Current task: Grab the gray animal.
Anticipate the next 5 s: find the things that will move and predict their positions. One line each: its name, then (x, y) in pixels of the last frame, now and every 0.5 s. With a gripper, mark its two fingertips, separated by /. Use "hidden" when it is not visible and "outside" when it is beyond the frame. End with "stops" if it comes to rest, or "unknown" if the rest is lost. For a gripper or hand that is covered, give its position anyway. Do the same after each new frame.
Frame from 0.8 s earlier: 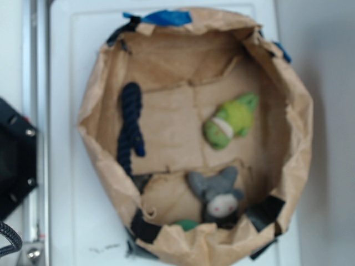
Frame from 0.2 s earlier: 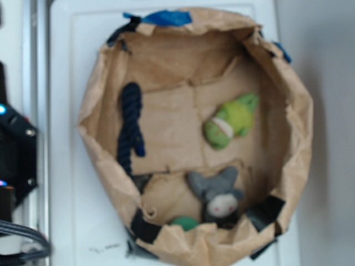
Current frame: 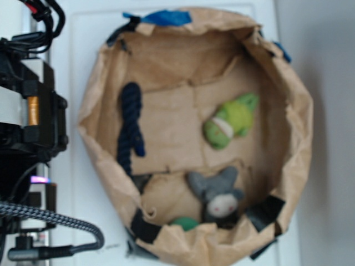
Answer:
gray plush animal: (217, 199) (217, 199) (217, 199) (217, 199) (217, 199) (217, 199) (217, 199) (217, 199) (217, 199) (212, 192) (198, 161)
black robot gripper: (25, 147)/(25, 91) (108, 166)/(84, 126) (172, 172)/(132, 139) (200, 159)/(157, 125) (214, 150)/(172, 118) (216, 144)/(177, 116) (220, 171)/(185, 145) (226, 199)/(192, 176) (226, 199)/(200, 182) (220, 187)/(203, 176) (209, 155)/(191, 142)

